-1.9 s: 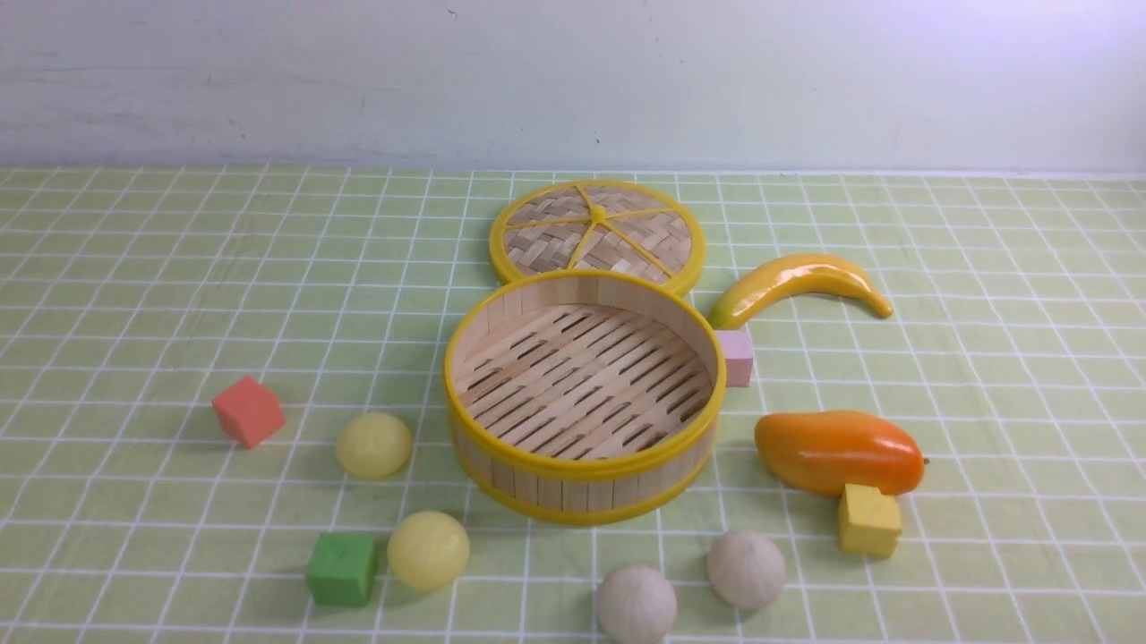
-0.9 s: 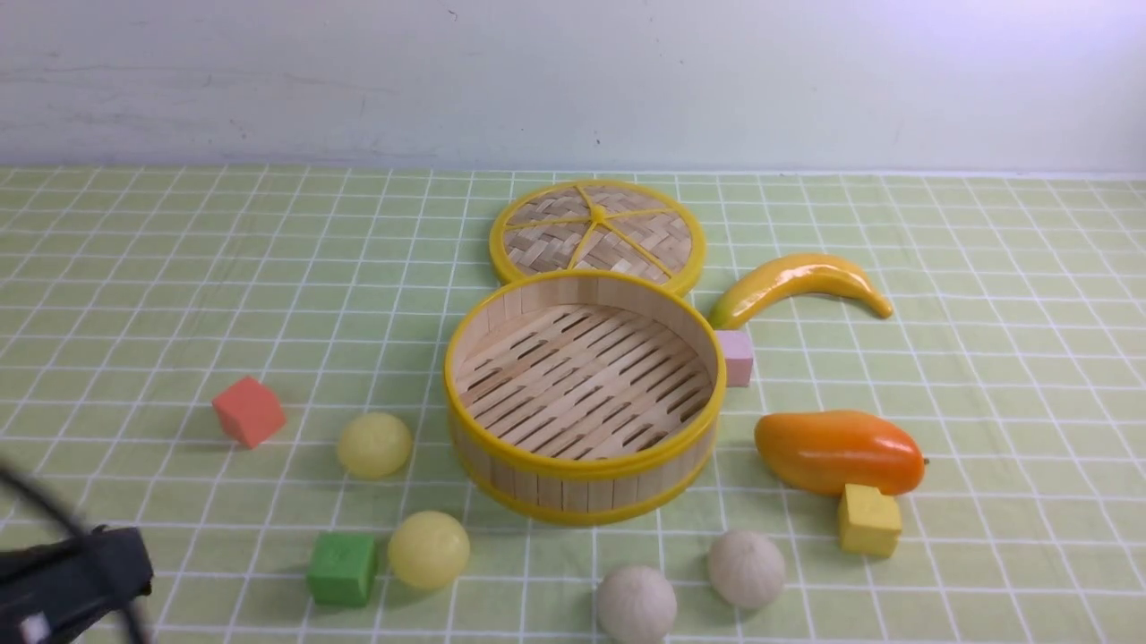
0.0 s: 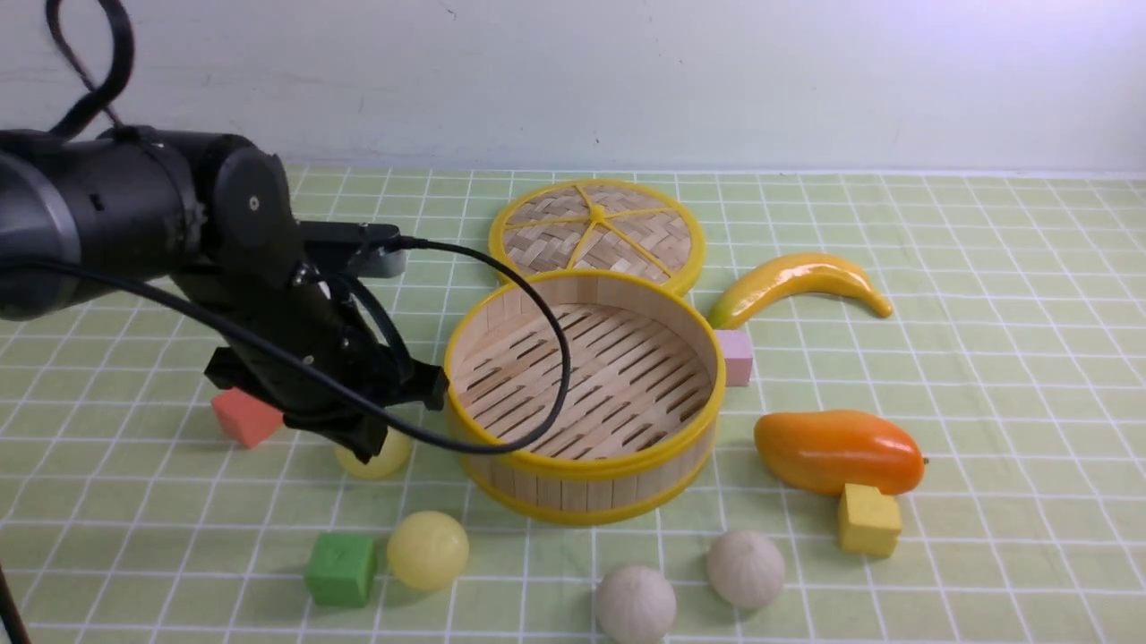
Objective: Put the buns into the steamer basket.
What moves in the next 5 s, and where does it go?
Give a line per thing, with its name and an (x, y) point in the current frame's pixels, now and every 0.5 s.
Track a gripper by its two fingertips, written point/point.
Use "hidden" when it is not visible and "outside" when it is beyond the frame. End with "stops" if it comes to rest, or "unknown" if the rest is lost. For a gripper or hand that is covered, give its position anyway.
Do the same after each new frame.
yellow bun: (374, 445) (374, 446) (374, 447) (399, 423) (498, 317) (507, 334) (507, 334) (507, 334) (507, 334) hidden hidden
yellow bun: (428, 549) (428, 549) (428, 549) (428, 549) (428, 549) (428, 549) (428, 549) (428, 549) (427, 554) (448, 525) (483, 474)
robot's left gripper: (376, 441)/(377, 441) (349, 408)/(390, 412) (354, 415)/(394, 419) (373, 434)/(374, 434) (510, 294)/(510, 294) (488, 305)/(542, 315) (415, 450)/(415, 450) (426, 494)/(456, 505) (426, 527)/(461, 540) (432, 541)/(445, 547) (462, 426)/(462, 426)

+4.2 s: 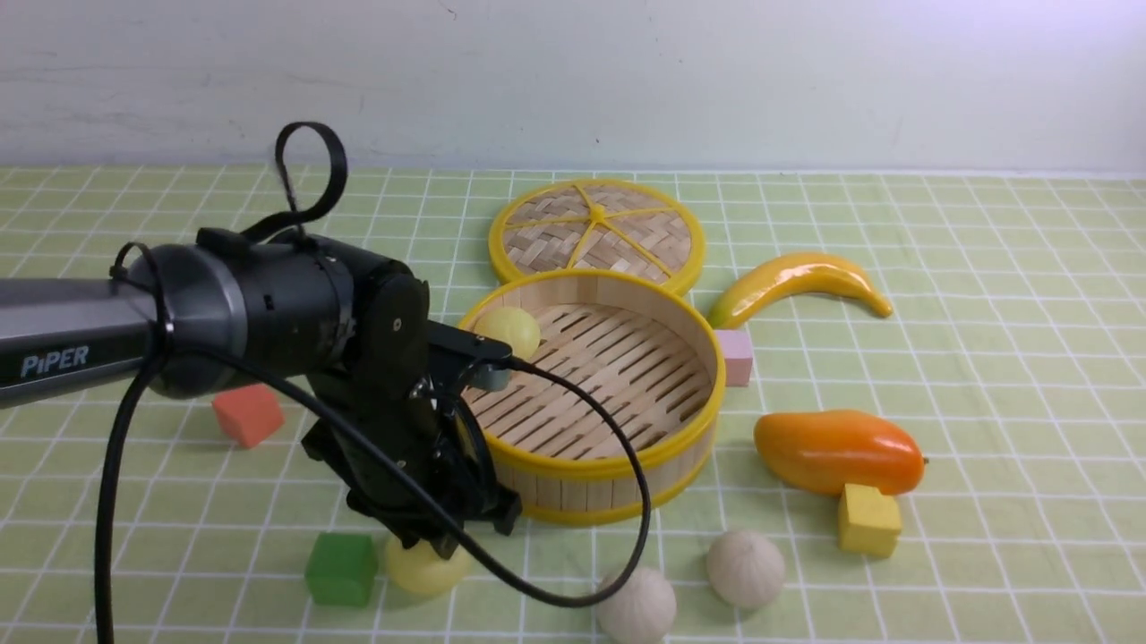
yellow bun: (426, 556) (462, 505) (498, 453) (526, 411) hidden (534, 408) stops
white bun: (636, 605) (636, 605) (636, 605) (636, 605) (636, 605) (636, 605) (649, 561) (666, 507) (637, 423) (612, 421) (612, 419)
robot's left gripper: (427, 534)/(456, 546) (426, 551)/(426, 551) (507, 346)/(507, 346) (516, 383)/(544, 396) (545, 428)/(551, 431) (626, 547)/(669, 581) (633, 570)/(674, 604) (650, 588)/(650, 588) (648, 373)/(649, 373) (606, 394)/(653, 416) (591, 248)/(599, 250)

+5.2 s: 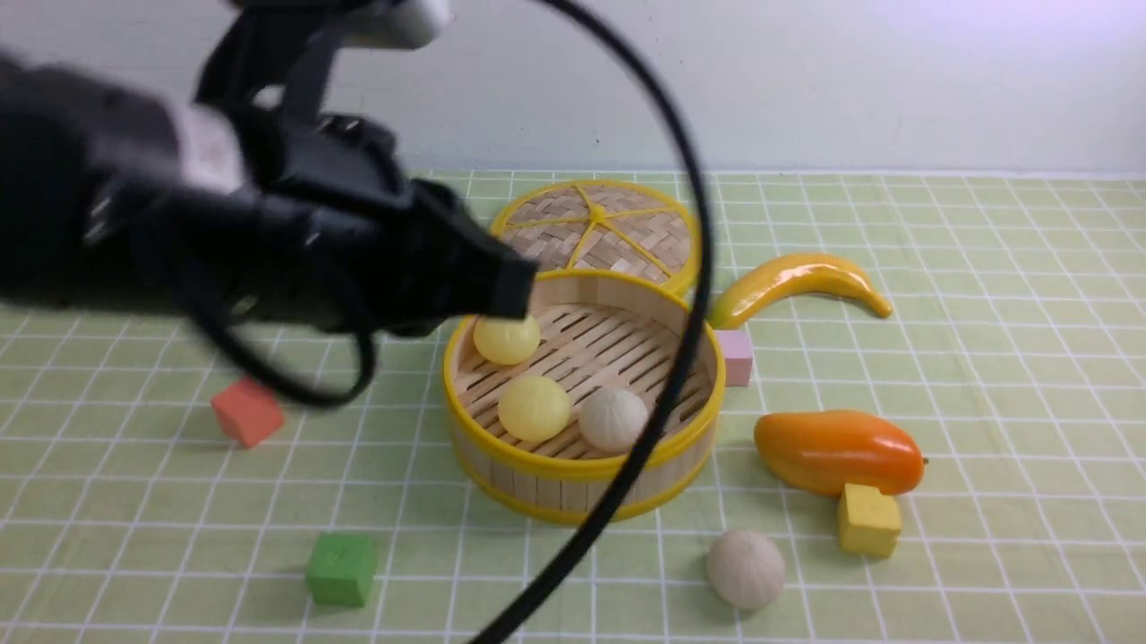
white bun: (745, 567) (745, 567) (745, 567) (745, 567) (745, 567) (746, 570) (751, 572) (700, 388) (673, 345) (663, 340) (663, 340)
robot's left gripper: (509, 265)/(509, 265) (235, 611)/(236, 611) (225, 604)/(226, 604) (228, 614)/(228, 614) (229, 617)/(229, 617) (229, 619)/(229, 619) (229, 615)/(229, 615) (227, 610)/(228, 611) stops
robot's right gripper: outside outside outside (840, 593)/(845, 591) (713, 557)/(755, 541) (728, 547)/(753, 537) (738, 554)/(746, 551) (714, 364)/(716, 364) (665, 328)/(672, 326) (662, 307)/(721, 293) (967, 388)/(991, 383)

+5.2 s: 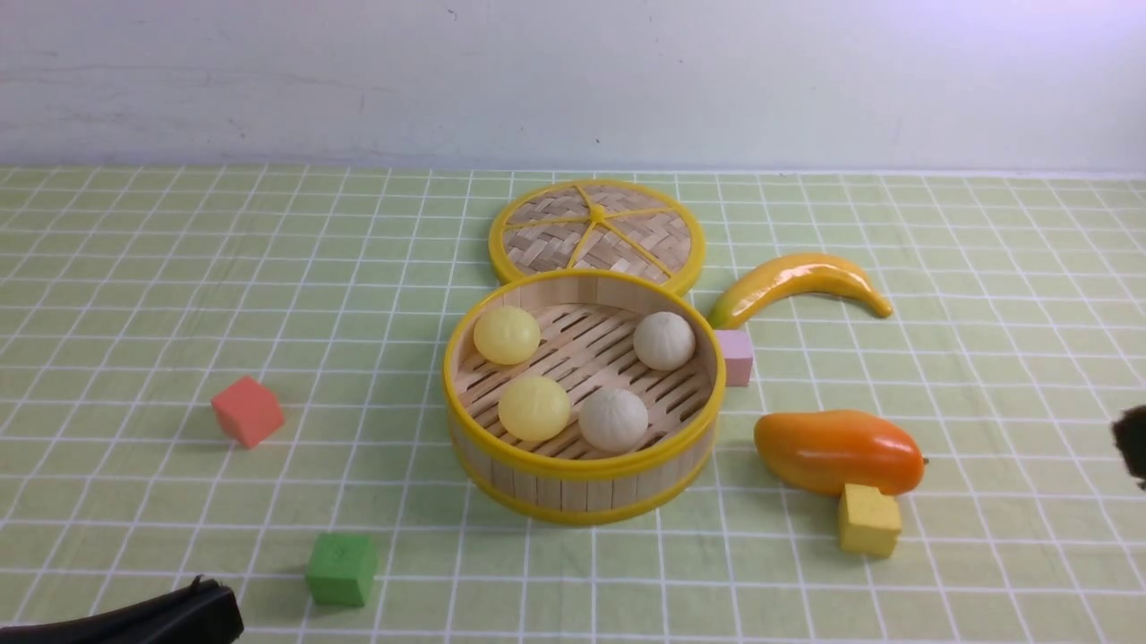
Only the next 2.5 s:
robot's left gripper: (224, 605)/(229, 608) (223, 605)/(230, 609) (222, 605)/(231, 611) (221, 604)/(232, 612) (173, 553)/(186, 560) outside
robot's right gripper: (1120, 437)/(1122, 436) outside outside stops

